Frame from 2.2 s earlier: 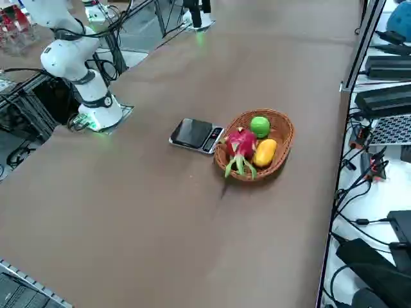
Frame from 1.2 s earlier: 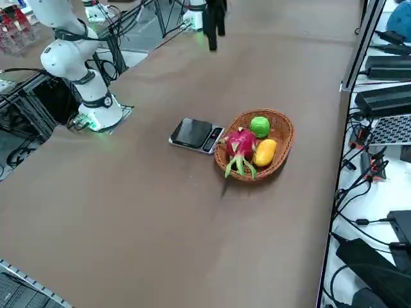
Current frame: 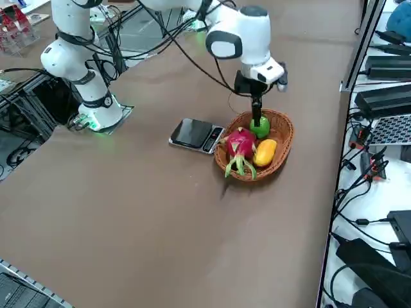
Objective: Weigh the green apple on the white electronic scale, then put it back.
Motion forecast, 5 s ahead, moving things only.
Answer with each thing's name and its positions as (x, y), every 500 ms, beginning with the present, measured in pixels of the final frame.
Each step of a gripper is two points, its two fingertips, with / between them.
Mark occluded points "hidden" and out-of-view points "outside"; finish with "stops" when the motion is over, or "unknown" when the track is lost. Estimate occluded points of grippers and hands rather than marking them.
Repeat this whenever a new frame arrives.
green apple: (259, 126) (259, 126) (259, 126) (259, 124) (258, 123) (247, 116) (224, 106) (207, 106) (196, 119) (195, 121) (194, 124)
gripper: (257, 126)/(257, 110) (261, 128)/(260, 113) (262, 131)/(261, 116) (262, 134)/(261, 119) (263, 133)/(262, 122) (256, 116)/(255, 105) (228, 102)/(229, 91) (204, 113)/(206, 103) (197, 125)/(200, 115) (194, 133)/(197, 123) (193, 134)/(196, 123)

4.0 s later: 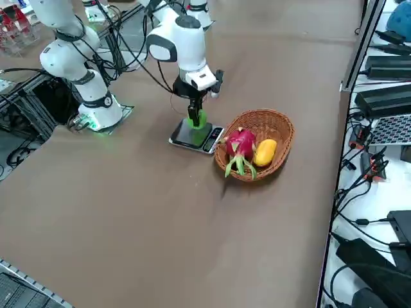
green apple: (196, 119) (195, 121) (194, 124) stops
gripper: (197, 125)/(200, 115) (194, 133)/(197, 123) (193, 134)/(196, 123) (196, 132)/(201, 116) (199, 103)/(205, 87) (194, 61)/(202, 45) (185, 40)/(193, 25) (183, 40)/(191, 26) (190, 72)/(198, 57) (191, 108)/(197, 92) (192, 124)/(198, 108)

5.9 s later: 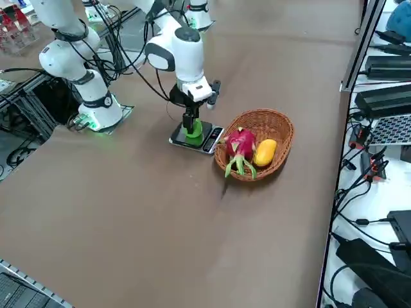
green apple: (192, 127) (195, 123) (198, 120) (211, 119) (233, 119) (255, 120) (261, 123) (262, 127) stops
gripper: (190, 133)/(196, 118) (190, 136)/(195, 122) (193, 133)/(197, 121) (207, 117)/(211, 106) (238, 116)/(240, 104) (260, 126)/(260, 114) (261, 133)/(261, 121) (262, 136)/(262, 124) (267, 129)/(267, 113) (267, 96)/(267, 79) (254, 66)/(254, 50)

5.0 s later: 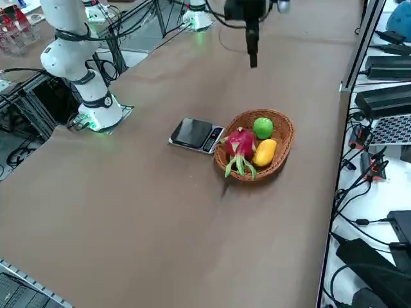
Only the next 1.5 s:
gripper: (254, 66)/(254, 50) (231, 41)/(235, 26) (210, 20)/(216, 7) (202, 12)/outside

